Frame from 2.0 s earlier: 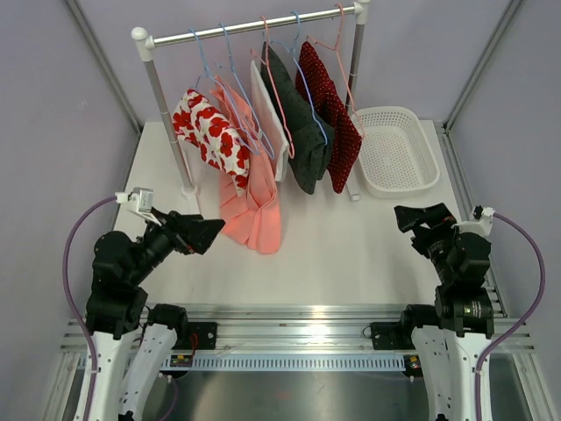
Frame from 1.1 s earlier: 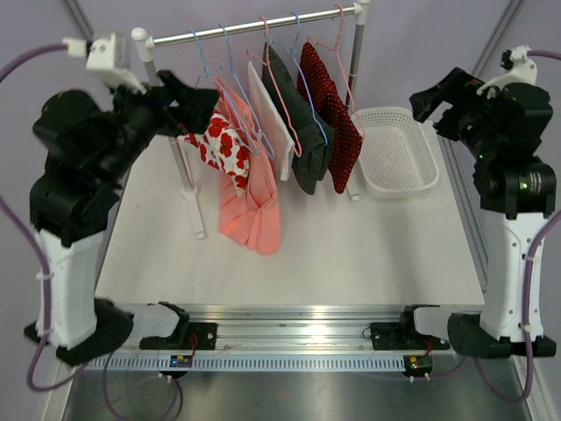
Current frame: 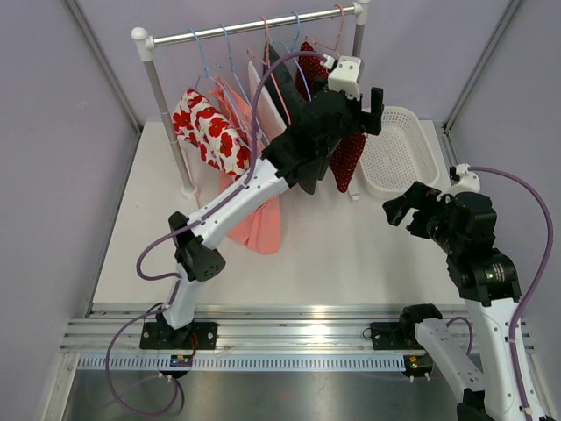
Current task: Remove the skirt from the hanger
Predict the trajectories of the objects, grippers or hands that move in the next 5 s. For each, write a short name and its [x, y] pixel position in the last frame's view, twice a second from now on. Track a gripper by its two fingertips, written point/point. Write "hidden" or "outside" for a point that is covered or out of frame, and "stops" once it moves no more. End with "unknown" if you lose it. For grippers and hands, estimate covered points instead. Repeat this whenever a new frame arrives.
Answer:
red polka-dot skirt: [333, 118] [330, 114] [326, 105] [325, 102] [318, 110] [316, 111] [316, 114] [315, 114] [313, 117] [307, 121] [307, 121]
pink wire hanger: [338, 75] [336, 73] [339, 67] [331, 61] [317, 58] [313, 56] [311, 63] [308, 63] [304, 66] stops
robot's left gripper: [344, 99]/[381, 106] [342, 105]/[361, 106] [346, 105]/[346, 105] [326, 94]/[327, 94] [307, 76]/[308, 76] [303, 81]/[304, 81] [302, 91]/[302, 91] [297, 91]/[297, 91] [293, 93]/[294, 94] stops
robot's right gripper: [385, 204]/[414, 213] [381, 212]/[409, 221] [378, 212]/[406, 221] [369, 180]/[396, 189] [323, 162]/[352, 164] [291, 168]/[320, 166] [304, 157]/[320, 157] [312, 157]/[326, 156] [314, 157]/[328, 155] [315, 159]/[332, 157] [297, 162]/[304, 161]

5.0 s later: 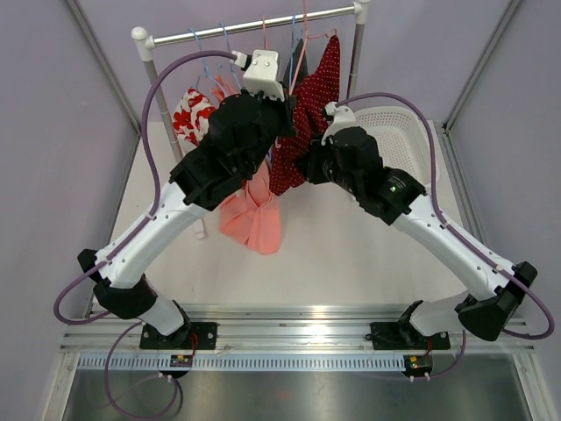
red polka-dot skirt: [307, 121] [307, 127] [329, 132] [352, 132] [356, 134] [352, 149] [347, 163] stops
pink wire hanger: [303, 68] [302, 72] [294, 70] [284, 69] [293, 68] [309, 66] [325, 65] [326, 70] [328, 73] [331, 73] [333, 72]
robot's left gripper: [294, 98]/[294, 98] [291, 101]/[291, 101] [276, 98]/[277, 98] [261, 106]/[262, 106] [265, 114]/[265, 114] [294, 109]/[295, 109] [311, 85]/[312, 85] [309, 102]/[312, 102] [272, 97]/[314, 100] [276, 88]/[313, 89] [287, 92]/[316, 93]
robot's right gripper: [297, 162]/[302, 161] [327, 175]/[327, 175] [463, 182]/[463, 182] [470, 100]/[470, 100] [512, 39]/[512, 39] [423, 81]/[423, 81] [387, 127]/[411, 140] [387, 132]/[411, 146] [387, 145]/[413, 159] [386, 155]/[412, 167] [385, 155]/[411, 167]

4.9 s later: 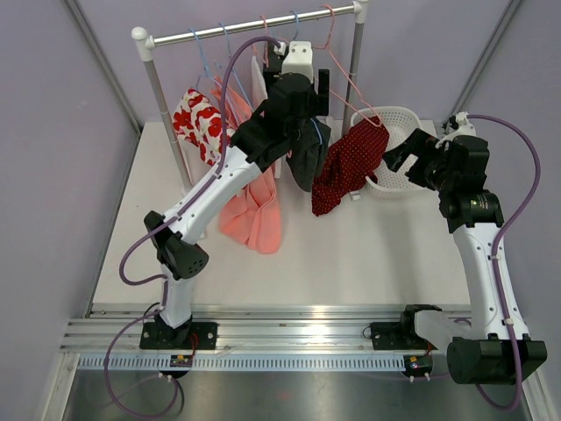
dark grey dotted skirt: [300, 121] [296, 119] [297, 125] [294, 129] [292, 135] [324, 130] [339, 132] [349, 129] [440, 151] [402, 106] [392, 123]
blue wire hanger: [295, 79] [300, 78] [296, 67] [289, 66] [286, 74] [283, 73] [268, 70] [243, 73] [217, 79] [252, 71] [284, 73]
robot's left gripper: [286, 90]/[319, 91] [300, 93]/[300, 93] [300, 79]/[301, 79] [286, 77]/[287, 78] [285, 85]/[285, 85] [267, 83]/[267, 83] [252, 85]/[252, 85] [209, 96]/[210, 96] [148, 106]/[149, 106] [235, 93]/[235, 93] [271, 97]/[272, 97]
robot's right gripper: [385, 155]/[411, 167] [378, 156]/[404, 167] [328, 149]/[352, 147] [283, 167]/[309, 157] [292, 165]/[292, 165] [358, 179]/[358, 179] [418, 166]/[418, 166] [444, 106]/[444, 106] [461, 88]/[461, 88] [469, 39]/[470, 39] [432, 84]/[432, 84]

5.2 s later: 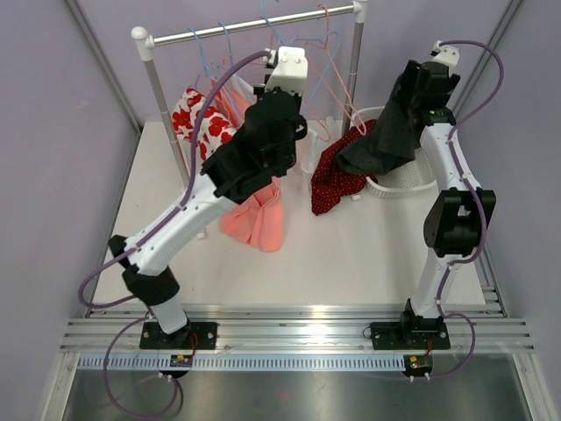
dark grey dotted skirt: [389, 133] [380, 140] stops
white skirt: [275, 123] [272, 119] [270, 117] [270, 117] [270, 118] [272, 121] [278, 124] [285, 125] [286, 125] [284, 126] [278, 123]
pink wire hanger: [333, 72] [311, 73] [294, 73] [282, 74] [285, 77] [290, 78] stops
blue wire hanger: [298, 74] [309, 66] [304, 61] [311, 65] [310, 70] [315, 69] [323, 69] stops
robot's left gripper: [276, 93]/[276, 93] [298, 85]/[298, 85] [282, 67]/[283, 67] [302, 91]/[303, 91] [301, 102]/[336, 112] [271, 94]/[315, 103] [247, 79]/[288, 82] [262, 88]/[297, 91] [266, 87]/[299, 88] [265, 91]/[295, 89] [267, 86]/[294, 84]
robot's right gripper: [406, 86]/[434, 95] [380, 141]/[405, 154] [379, 142]/[404, 153] [376, 150]/[400, 161] [379, 153]/[405, 164] [384, 159]/[410, 170] [382, 167]/[408, 178] [381, 169]/[407, 179] [377, 171]/[403, 181] stops

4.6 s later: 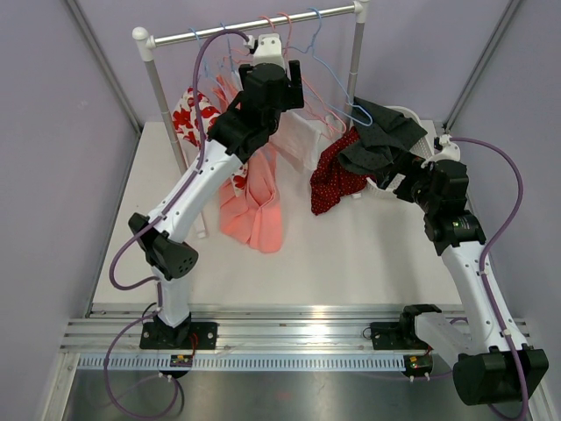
white skirt: [282, 126] [276, 122] [271, 116] [265, 107] [279, 117] [280, 120] [273, 118] [266, 116] [272, 117] [273, 132] [376, 181]
pink wire hanger: [291, 75] [292, 78] [295, 78] [292, 79] [305, 76] [308, 75] [306, 75] [304, 77] [299, 77] [302, 76] [304, 74]
pink wire hanger: [277, 82] [275, 83] [276, 80] [269, 65] [277, 65] [270, 66] [260, 64] [257, 64] [261, 66] [250, 69] [238, 64]
robot's left gripper: [265, 89]/[295, 86] [269, 88]/[292, 85] [282, 100]/[283, 100] [275, 84]/[276, 84] [279, 98]/[280, 98] [272, 111]/[272, 111] [265, 100]/[265, 100] [267, 102]/[268, 102] [269, 108]/[270, 108] [259, 112]/[260, 112] [234, 108]/[235, 108]
robot's right gripper: [376, 171]/[402, 181] [375, 172]/[402, 182] [375, 173]/[401, 182] [358, 157]/[384, 159] [292, 192]/[313, 175] [273, 197]/[302, 181] [260, 200]/[290, 184] [263, 195]/[294, 180] [270, 177]/[282, 173] [289, 175]/[289, 175] [408, 186]/[408, 186]

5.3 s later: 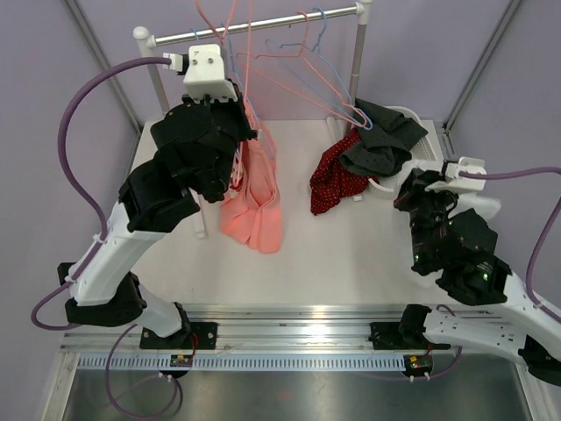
white skirt: [443, 210] [421, 131] [400, 105] [400, 119] [370, 135] stops
pink wire hanger: [231, 60] [271, 72] [282, 96] [271, 92] [274, 80] [273, 68] [274, 72] [279, 80] [288, 77] stops
robot's left gripper: [240, 95]/[241, 95] [268, 87]/[269, 87] [287, 152]/[287, 153] [273, 138]/[274, 138] [272, 120]/[273, 120] [279, 87]/[279, 87] [288, 99]/[290, 99] [257, 83]/[279, 79] [240, 87]/[267, 81] [233, 91]/[260, 85] [247, 99]/[253, 98]
robot's right gripper: [407, 164]/[407, 164] [458, 72]/[458, 72] [440, 67]/[440, 67] [445, 46]/[445, 46] [374, 155]/[399, 168] [367, 152]/[393, 164] [363, 169]/[389, 179] [364, 174]/[391, 183] [367, 183]/[395, 192] [366, 187]/[394, 195] [366, 188]/[394, 197]

